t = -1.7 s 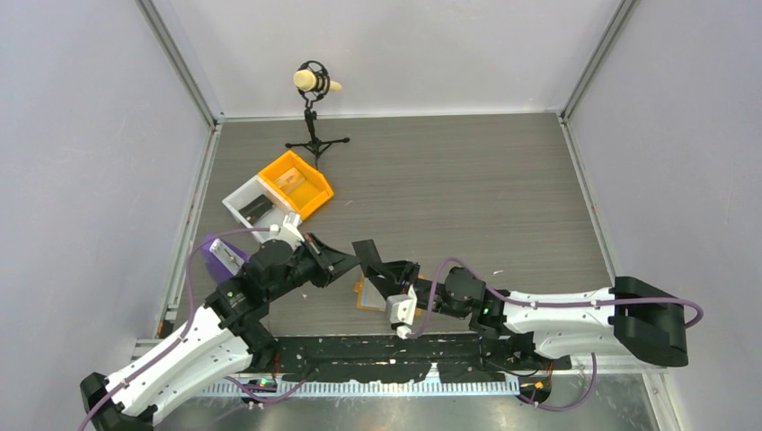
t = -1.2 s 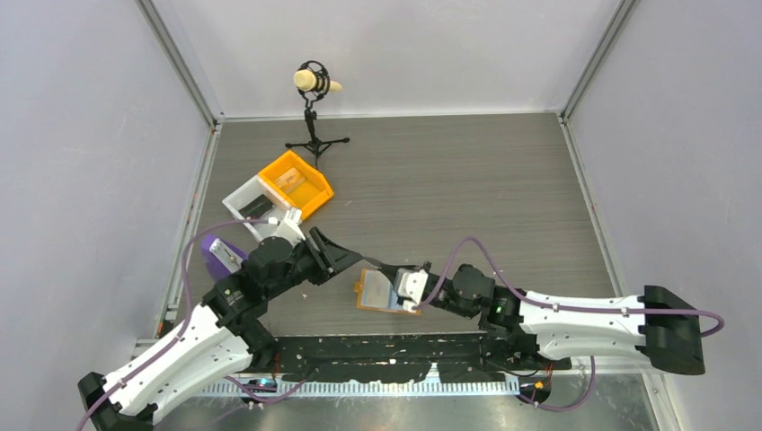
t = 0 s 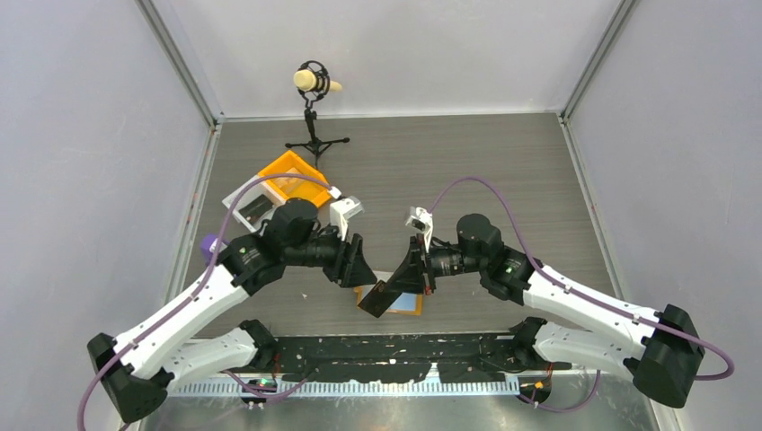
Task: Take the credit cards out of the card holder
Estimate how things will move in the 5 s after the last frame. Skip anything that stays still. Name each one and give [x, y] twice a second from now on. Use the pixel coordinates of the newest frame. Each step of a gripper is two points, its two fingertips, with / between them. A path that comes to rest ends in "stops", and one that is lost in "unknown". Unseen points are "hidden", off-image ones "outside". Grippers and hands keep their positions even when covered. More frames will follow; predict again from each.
black credit card: [377, 300] [377, 302] [375, 303] [376, 293] [378, 276] [383, 277] [382, 294] [375, 302] [373, 302] [342, 245] [287, 211]
robot's left gripper: [367, 269]/[377, 279] [376, 276]/[381, 282] [382, 280]/[382, 280] [375, 268]/[376, 269] [370, 246]/[371, 246] [349, 249]/[358, 255] [362, 269]/[371, 278] [372, 280]/[374, 283] [374, 284]/[374, 285] [337, 230]/[337, 230] [275, 204]/[275, 204]
robot's right gripper: [385, 286]/[385, 285] [384, 291]/[384, 290] [380, 287]/[380, 286] [383, 288]/[387, 275] [380, 277]/[381, 272] [388, 288]/[388, 287] [387, 304]/[387, 304] [380, 310]/[380, 309] [378, 309]/[377, 304] [378, 288]/[385, 268] [384, 280]/[396, 261]

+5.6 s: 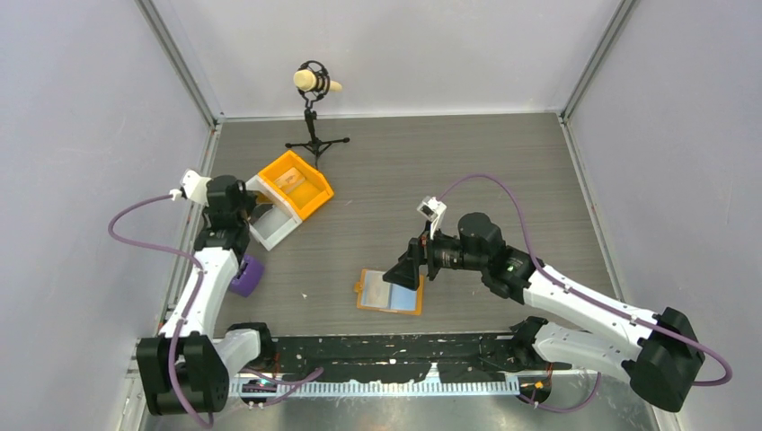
robot's left gripper: [243, 193]/[243, 193] [242, 191]/[242, 190] [246, 193]/[247, 193] [247, 190]/[247, 189] [246, 190]/[247, 189] [246, 193]/[248, 190] [241, 193]/[246, 188] [251, 192]/[255, 187] [251, 201]/[255, 197] [250, 203]/[254, 199] [275, 195]/[282, 191]
robot's right gripper: [384, 276]/[399, 259] [384, 270]/[400, 253] [382, 268]/[398, 252] [382, 268]/[398, 251] [383, 266]/[400, 250] [386, 264]/[403, 248] [387, 263]/[403, 247] [387, 263]/[403, 248] [389, 263]/[405, 248] [390, 263]/[408, 248] [397, 259]/[419, 251]

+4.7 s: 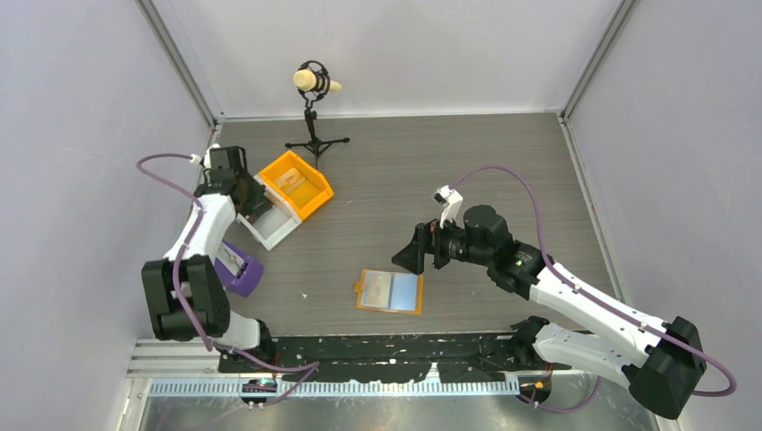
robot's left gripper: [256, 196]/[261, 191] [294, 223]/[310, 216] [311, 264]/[327, 261] [313, 264]/[328, 262] [311, 265]/[327, 261] [314, 278]/[330, 272] [318, 279]/[334, 273] [318, 274]/[333, 269] [324, 288]/[340, 282] [337, 299]/[355, 293] [353, 297]/[373, 294]
robot's right gripper: [393, 258]/[415, 247] [400, 269]/[420, 265] [383, 285]/[402, 283] [374, 281]/[392, 281] [391, 284]/[392, 284] [394, 288]/[395, 287] [391, 291]/[392, 291] [389, 287]/[389, 287] [389, 287]/[390, 287] [395, 284]/[406, 283] [406, 280]/[421, 277]

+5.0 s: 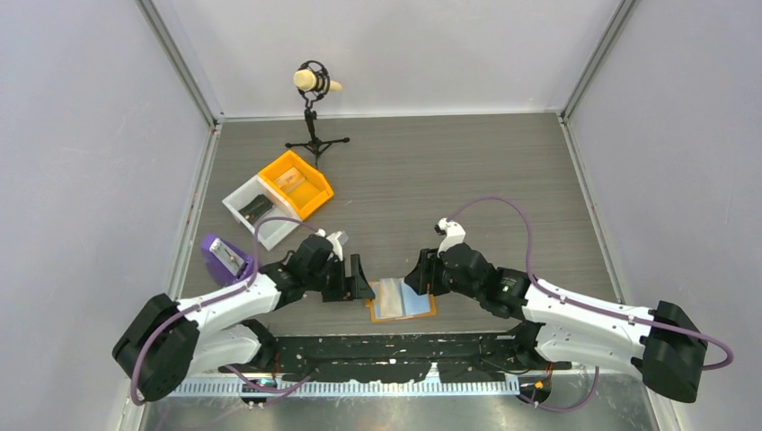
orange card holder: [402, 299] [405, 299] [405, 283] [397, 286] [392, 288] [393, 289] [391, 287] [392, 292] [396, 307] [395, 303] [386, 299]
gold credit card: [388, 301] [390, 300] [392, 284] [384, 288] [379, 292] [380, 292] [378, 291] [378, 296] [385, 309] [384, 305] [374, 303]
robot's left gripper: [353, 297]/[373, 294] [367, 296]/[375, 295] [372, 279]/[372, 279] [369, 285]/[370, 285] [358, 287]/[359, 287] [359, 288]/[360, 288] [359, 288]/[360, 288] [358, 292]/[359, 292] [361, 301]/[361, 301] [362, 294]/[363, 294] [346, 292]/[354, 291]
robot's right gripper: [406, 280]/[421, 277] [407, 279]/[423, 275] [398, 285]/[416, 281] [389, 287]/[408, 282] [405, 278]/[423, 273] [379, 292]/[397, 285] [373, 296]/[389, 290] [371, 293]/[388, 287] [376, 297]/[393, 291] [381, 297]/[400, 290] [384, 294]/[399, 289]

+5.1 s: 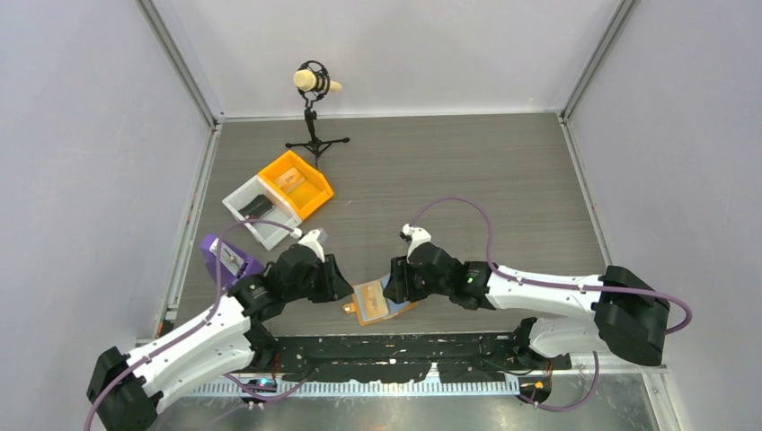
gold credit card: [373, 302] [374, 302] [376, 302] [377, 301] [379, 301] [388, 294] [402, 285] [391, 291] [389, 300] [388, 301] [362, 252]
robot's left gripper: [344, 290]/[352, 289] [357, 291]/[361, 291] [359, 298]/[361, 298] [362, 297]/[364, 297] [361, 297]/[363, 296] [360, 296]/[362, 296] [360, 291]/[366, 291] [350, 269]/[363, 274] [365, 275]/[375, 283] [382, 285]/[383, 286] [364, 253]/[364, 253]
robot's right gripper: [385, 293]/[399, 289] [379, 295]/[388, 293] [387, 301]/[393, 300] [386, 301]/[391, 301] [388, 302]/[388, 302] [397, 295]/[398, 295] [410, 287]/[411, 287] [404, 288]/[405, 288] [403, 299]/[403, 298] [401, 297]/[401, 297] [400, 288]/[406, 275]

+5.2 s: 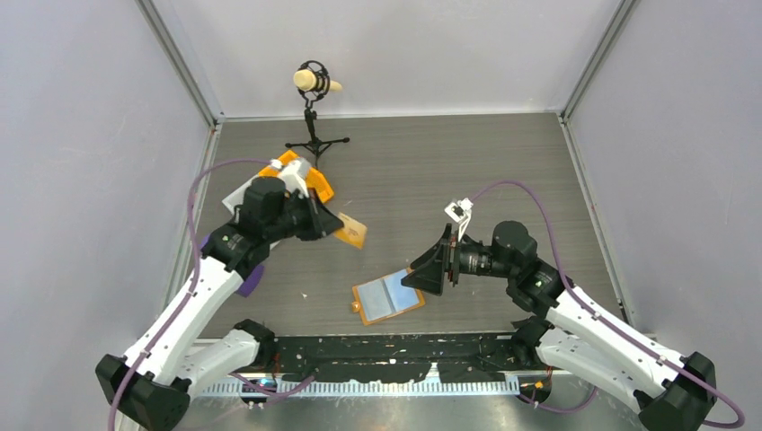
gold credit card: [350, 231] [299, 185] [291, 180] [290, 182] [290, 182] [290, 182] hidden hidden hidden hidden [290, 182]
robot's left gripper: [341, 222]/[342, 222] [283, 176]/[284, 176] [276, 164]/[277, 163] [278, 165]/[278, 164] [280, 167]/[281, 166] [278, 168]/[283, 163] [272, 166]/[280, 159] [278, 157]/[287, 151] [329, 249]/[340, 249] [351, 299]/[364, 300] [367, 303]/[367, 303]
robot's right gripper: [402, 280]/[411, 264] [406, 274]/[421, 260] [407, 271]/[423, 259] [404, 272]/[421, 260] [403, 271]/[422, 259] [404, 269]/[423, 255] [408, 263]/[429, 248] [420, 253]/[449, 241] [420, 255]/[448, 247] [426, 256]/[453, 250] [425, 267]/[449, 262]

